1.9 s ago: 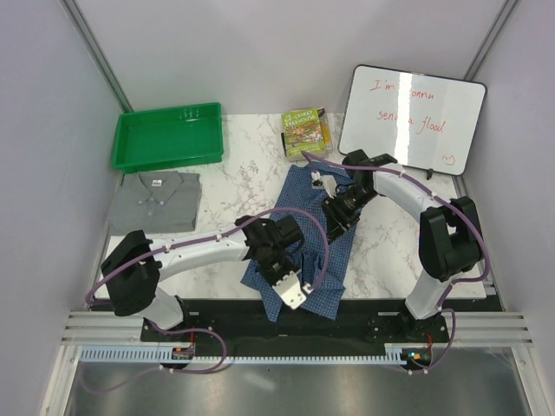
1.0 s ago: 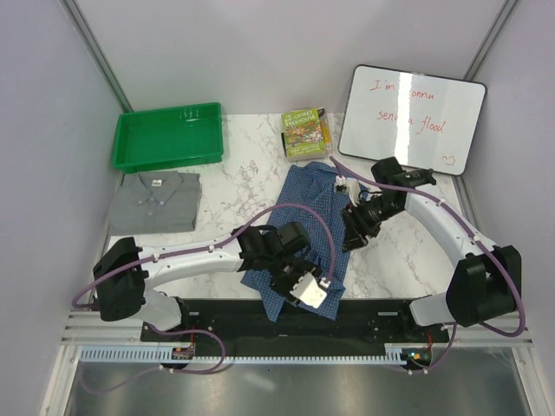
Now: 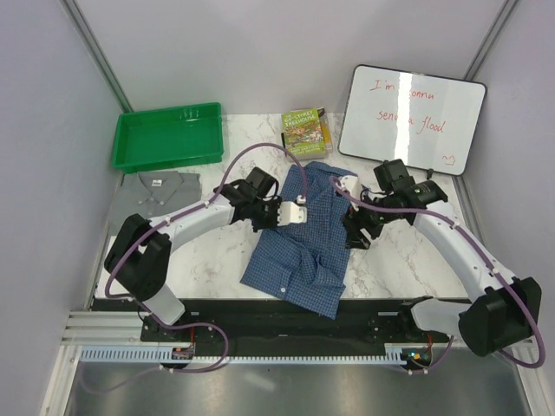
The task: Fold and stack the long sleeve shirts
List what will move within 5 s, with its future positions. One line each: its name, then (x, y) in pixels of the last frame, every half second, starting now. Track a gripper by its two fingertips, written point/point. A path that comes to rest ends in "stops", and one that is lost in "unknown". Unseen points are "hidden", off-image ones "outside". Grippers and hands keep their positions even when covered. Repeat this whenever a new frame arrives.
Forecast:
robot's left gripper: (274, 224)/(274, 225) (259, 200)/(265, 209) (245, 204)/(253, 213) (284, 221)/(281, 241) (290, 236)/(285, 254) (288, 252)/(285, 273) (298, 250)/(297, 270) (299, 253)/(298, 267) (300, 255)/(299, 272) (303, 262)/(302, 267) (304, 266)/(304, 266)
robot's right gripper: (345, 246)/(352, 229) (315, 276)/(314, 250) (329, 253)/(332, 233) (328, 215)/(334, 209) (302, 224)/(307, 220) (298, 236)/(301, 232) (301, 226)/(304, 224) (301, 232)/(304, 230) stops

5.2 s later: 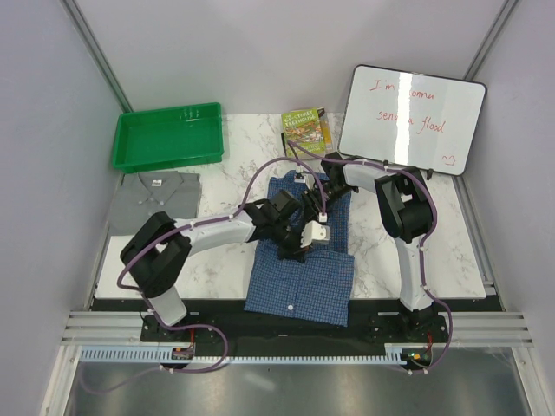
blue checked shirt: (304, 251) (304, 244) (304, 248) (304, 248) (304, 248) (304, 248) (304, 248) (304, 247) (302, 245) (302, 242) (304, 239)
robot's left gripper: (305, 261)/(305, 261) (300, 248)/(300, 248) (289, 238)/(292, 253) (251, 229)/(264, 237) (248, 240)/(262, 245) (249, 245)/(264, 249) (257, 247)/(269, 250) (268, 252)/(272, 253) (270, 254)/(270, 254) (267, 255)/(267, 255) (263, 250)/(263, 250)
robot's right gripper: (302, 232)/(305, 231) (302, 232)/(305, 231) (321, 211)/(330, 209) (345, 242)/(358, 248) (337, 256)/(350, 261) (340, 254)/(359, 258) (335, 257)/(345, 260) (332, 257)/(332, 257) (317, 243)/(317, 243) (331, 248)/(331, 248) (333, 244)/(333, 244)

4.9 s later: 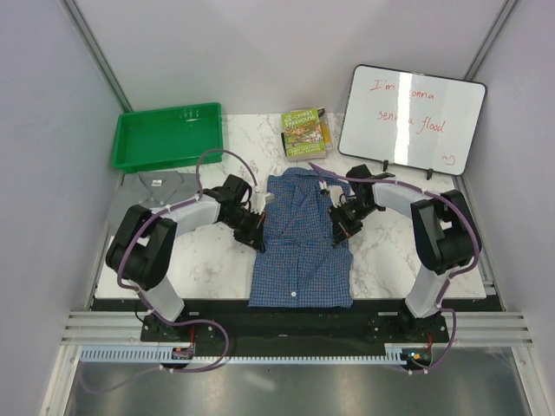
robot's left gripper: (264, 251)/(264, 251) (255, 239)/(265, 242) (259, 241)/(271, 248) (255, 245)/(268, 251) (252, 244)/(264, 249) (258, 250)/(266, 256) (268, 256)/(274, 263) (263, 240)/(271, 250) (271, 276)/(278, 278) (292, 273)/(293, 296) (298, 279)/(296, 296)
robot's right gripper: (333, 245)/(333, 245) (333, 236)/(341, 231) (339, 239)/(356, 239) (335, 252)/(348, 258) (331, 250)/(331, 250) (340, 250)/(340, 250) (342, 253)/(342, 253) (342, 240)/(351, 234) (323, 257)/(324, 256) (312, 245)/(313, 245) (308, 252)/(308, 251)

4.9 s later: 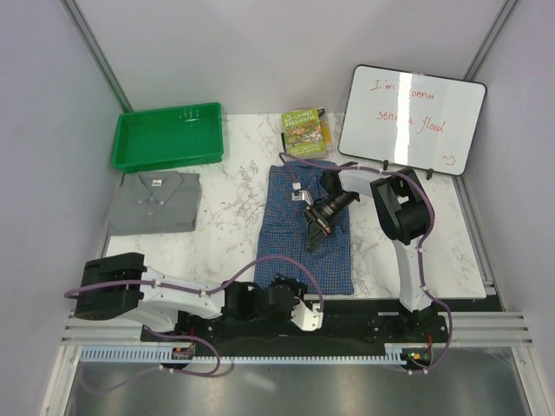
blue checked shirt: (305, 230) (305, 231) (305, 248) (308, 255) (308, 246) (301, 253) (299, 265) (297, 272) (300, 262) (299, 253) (299, 251)
robot's left gripper: (297, 280)/(294, 299) (300, 284)/(299, 289) (302, 304)/(302, 304) (304, 280)/(304, 280) (308, 226)/(308, 226) (300, 238)/(300, 238) (298, 244)/(296, 255) (297, 248)/(297, 248) (300, 225)/(300, 225) (297, 216)/(298, 222) (296, 186)/(300, 205)
robot's right gripper: (307, 250)/(308, 250) (307, 252)/(308, 252) (298, 243)/(302, 241) (302, 205)/(306, 202) (303, 213)/(305, 211) (302, 231)/(304, 230) (302, 219)/(305, 217) (306, 230)/(308, 230) (308, 235)/(310, 234) (307, 225)/(311, 223) (342, 188)/(350, 187)

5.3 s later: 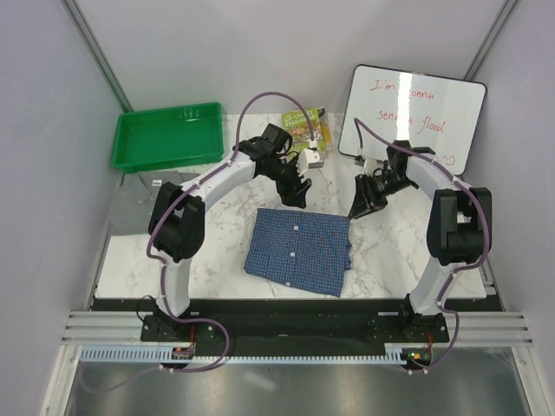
blue checked shirt: (299, 251) (299, 251) (288, 247) (281, 244) stops
robot's left gripper: (302, 190)/(306, 207) (333, 207)/(333, 224) (294, 216)/(296, 219) (295, 190)/(301, 202) (302, 197)/(307, 211) (304, 201)/(308, 214) (309, 201)/(311, 210) (311, 204)/(311, 204) (311, 204)/(311, 204) (309, 201)/(309, 201) (306, 197)/(308, 201)
robot's right gripper: (349, 217)/(353, 217) (351, 242)/(353, 244) (326, 224)/(327, 224) (325, 220)/(330, 221) (323, 228)/(327, 230) (322, 235)/(326, 236) (323, 236)/(326, 237) (324, 241)/(324, 241) (320, 247)/(320, 247) (324, 259)/(324, 259) (327, 254)/(330, 256)

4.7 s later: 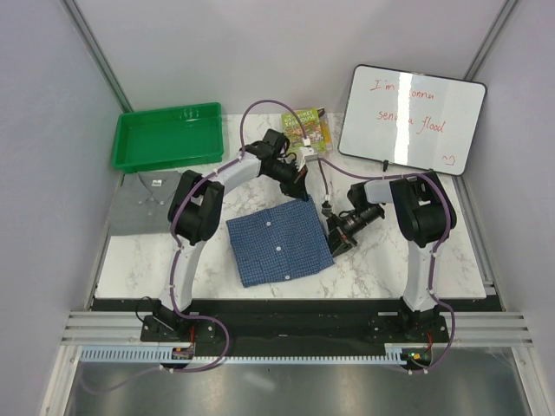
blue checked shirt: (279, 243) (279, 243) (280, 243) (281, 241) (281, 236) (280, 231) (283, 224) (286, 219) stops
robot's left gripper: (308, 199)/(308, 199) (289, 189)/(295, 196) (233, 216)/(241, 222) (232, 222)/(233, 223) (238, 206)/(239, 207) (239, 187)/(250, 191) (252, 206)/(260, 203) (240, 181)/(252, 201) (266, 244)/(279, 243) (258, 243)/(269, 234) (267, 223)/(278, 220)
robot's right gripper: (324, 260)/(324, 260) (336, 239)/(342, 239) (316, 247)/(319, 244) (325, 258)/(328, 254) (320, 254)/(325, 248) (299, 192)/(305, 188) (315, 197)/(321, 197) (311, 180)/(324, 167) (291, 243)/(302, 248) (304, 238)/(313, 246) (296, 210)/(305, 212)

